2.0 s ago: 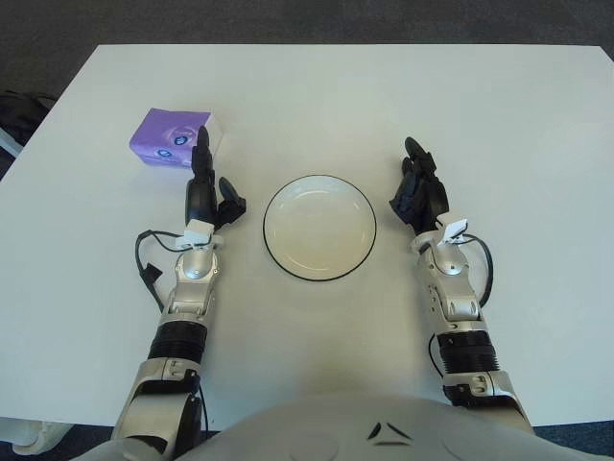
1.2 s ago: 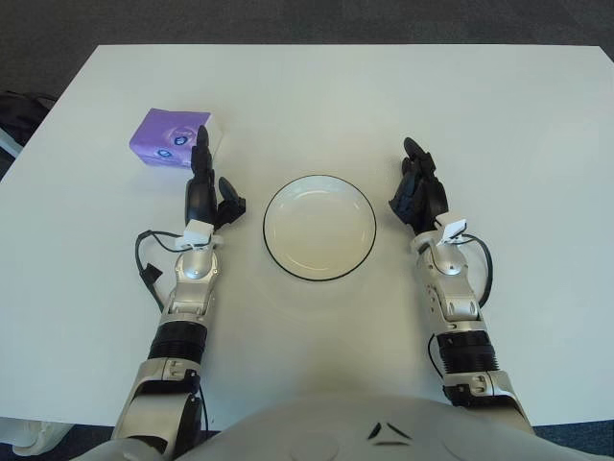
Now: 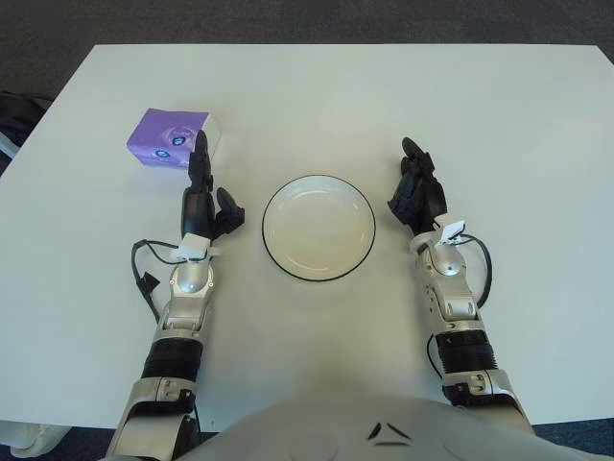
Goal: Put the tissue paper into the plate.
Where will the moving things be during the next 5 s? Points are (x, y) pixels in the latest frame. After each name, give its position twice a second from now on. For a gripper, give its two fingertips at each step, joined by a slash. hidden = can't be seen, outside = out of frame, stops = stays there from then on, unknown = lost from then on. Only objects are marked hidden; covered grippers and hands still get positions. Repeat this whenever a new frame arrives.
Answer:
left gripper: (221, 189)/(201, 132) (207, 210)/(194, 149) (139, 171)/(104, 85) (91, 146)/(14, 26) (70, 104)/(14, 2) (107, 90)/(66, 0) (111, 83)/(87, 0) (116, 75)/(108, 0) (126, 82)/(133, 10) (145, 109)/(165, 36) (160, 131)/(189, 58)
right gripper: (405, 159)/(406, 138) (405, 158)/(406, 137) (405, 158)/(406, 136) (397, 154)/(398, 134) (390, 154)/(390, 134) (390, 148)/(390, 128) stops

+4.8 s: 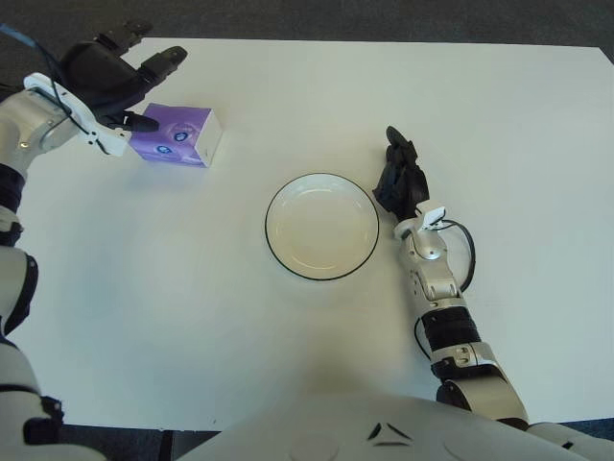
left gripper: (156, 126)/(184, 51) (164, 138)/(195, 70) (172, 150)/(206, 89) (176, 147)/(208, 86) (178, 133)/(205, 69) (176, 128)/(199, 65) (173, 128)/(190, 68) (171, 129)/(184, 72) (175, 135)/(191, 79) (180, 140)/(198, 84) (187, 143)/(206, 89)

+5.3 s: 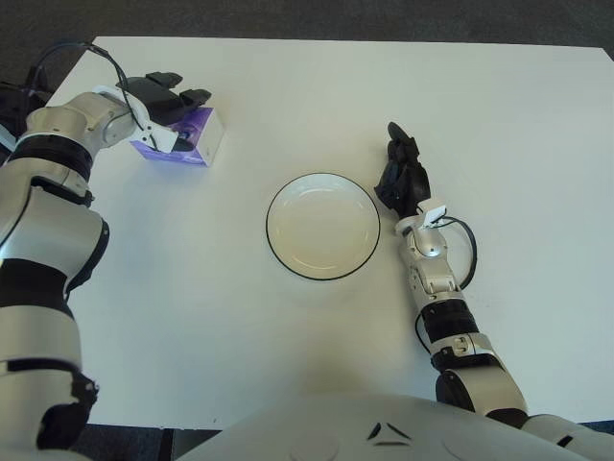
purple tissue pack: (176, 135) (176, 135) (176, 135) (176, 135) (176, 135) (176, 136) (178, 138) (178, 138) (178, 139) (178, 139) (185, 119)
left gripper: (192, 147)/(210, 95) (192, 151)/(210, 101) (193, 154)/(209, 106) (193, 156)/(210, 109) (194, 156)/(210, 109) (196, 156)/(211, 111) (199, 159)/(208, 118) (198, 159)/(209, 120) (198, 159)/(209, 120) (197, 159)/(207, 119) (203, 140)/(213, 95)

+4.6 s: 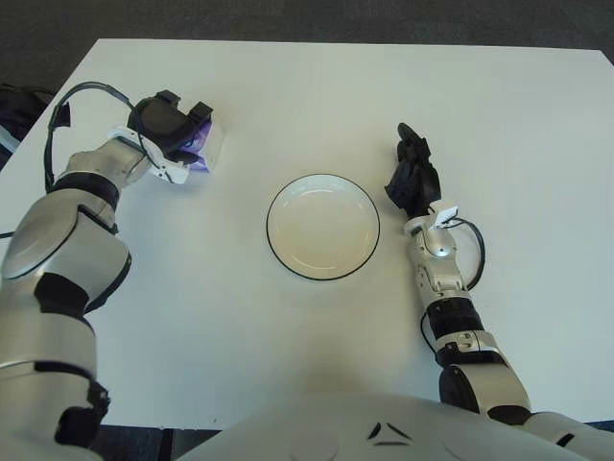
purple tissue pack: (178, 139) (187, 114) (197, 89) (207, 75) (236, 83) (286, 109) (316, 146) (323, 172) (323, 184) (321, 193) (319, 198)
left gripper: (197, 159)/(207, 119) (204, 135)/(215, 89) (212, 110)/(222, 59) (220, 95)/(231, 41) (243, 106)/(262, 51) (281, 135)/(314, 82) (301, 170)/(345, 123) (306, 193)/(355, 150) (303, 206)/(356, 165) (300, 216)/(354, 176) (298, 222)/(352, 183)

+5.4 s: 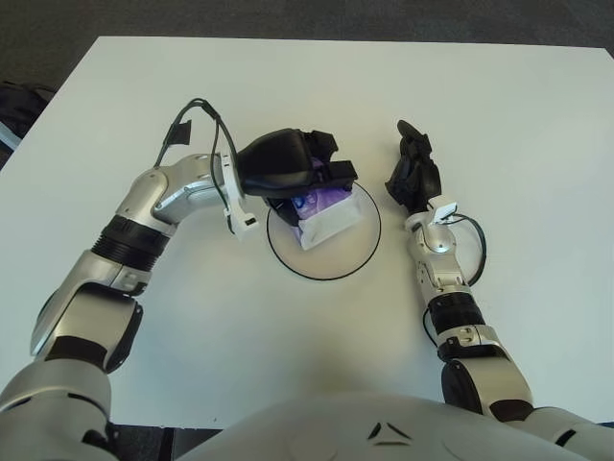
purple tissue pack: (317, 201) (319, 205) (325, 215) (325, 221) stops
left gripper: (296, 225)/(350, 187) (299, 229)/(351, 188) (303, 234)/(361, 191) (303, 233)/(371, 183) (302, 228)/(370, 173) (297, 215)/(362, 153) (282, 177)/(328, 95) (268, 141)/(290, 46) (250, 124)/(258, 44) (247, 129)/(248, 63) (251, 146)/(247, 91)
right gripper: (403, 140)/(400, 121) (403, 143)/(400, 121) (401, 153)/(399, 120) (397, 148)/(396, 114) (397, 147)/(395, 112) (399, 147)/(397, 112) (405, 147)/(404, 115) (407, 150)/(406, 118) (408, 154)/(407, 120) stops

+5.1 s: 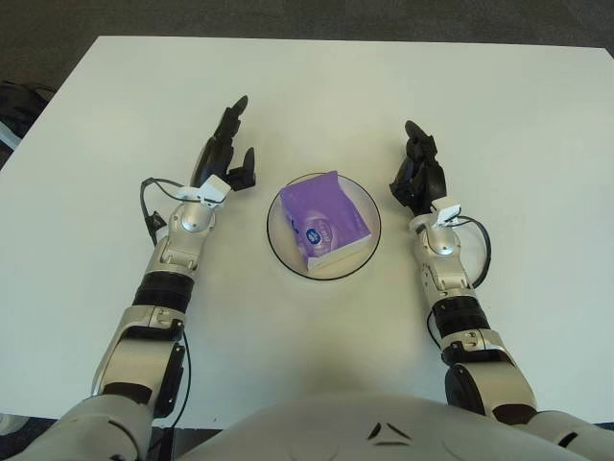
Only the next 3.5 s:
left gripper: (251, 149)/(247, 97) (256, 161)/(248, 115) (256, 165)/(245, 121) (247, 164)/(233, 120) (236, 162)/(219, 118) stops

